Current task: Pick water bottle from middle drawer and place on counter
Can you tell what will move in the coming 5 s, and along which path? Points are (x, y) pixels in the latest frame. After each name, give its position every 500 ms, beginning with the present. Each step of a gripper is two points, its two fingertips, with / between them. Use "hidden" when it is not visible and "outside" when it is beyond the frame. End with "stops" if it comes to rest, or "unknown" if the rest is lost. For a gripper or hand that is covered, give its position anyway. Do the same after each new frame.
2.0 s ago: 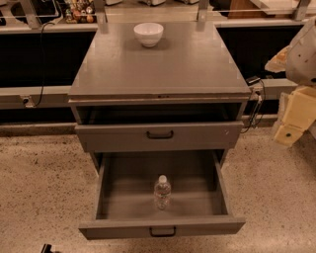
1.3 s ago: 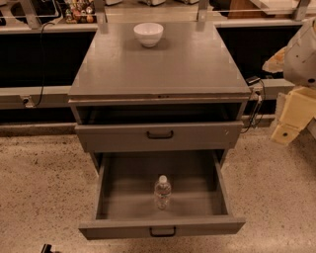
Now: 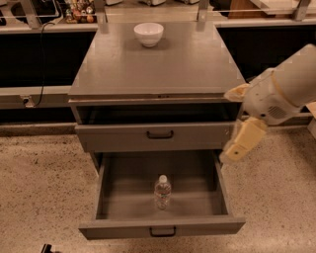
robot gripper with yellow fingers: (223, 160)/(225, 96) (192, 169)/(198, 111) (181, 167)/(189, 111) (173, 187)/(182, 137) (167, 198)/(178, 149) (164, 200)/(177, 153) (157, 204)/(175, 159) (154, 203)/(175, 162) (152, 203)/(174, 164) (153, 193)/(168, 170) (154, 188)/(165, 174)

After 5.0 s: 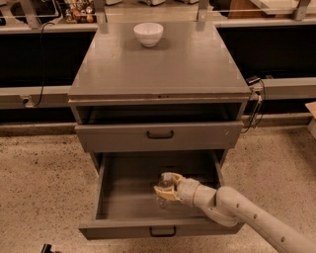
clear plastic water bottle: (165, 191) (174, 180) (187, 171) (202, 151) (220, 129) (230, 105) (242, 79) (239, 63) (236, 46) (225, 42) (215, 43)
robot gripper with yellow fingers: (154, 188)/(165, 174) (164, 178)/(175, 165) (177, 169)/(187, 153) (193, 148)/(202, 131) (209, 126)/(217, 109) (219, 100)/(227, 84) (231, 72)/(238, 58) (228, 54)/(235, 42) (226, 36)/(233, 26) (215, 31)/(222, 23) (203, 34)/(210, 24)

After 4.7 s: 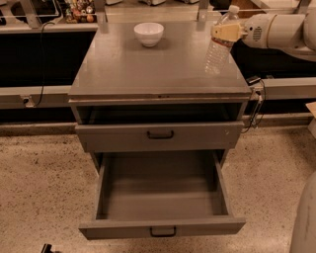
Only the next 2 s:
clear plastic water bottle: (222, 42) (211, 44) (207, 46) (207, 48) (207, 49)
robot gripper with yellow fingers: (211, 31)/(218, 23) (199, 35)/(206, 25) (193, 38)/(203, 23) (189, 41)/(205, 20) (186, 44)/(206, 16)

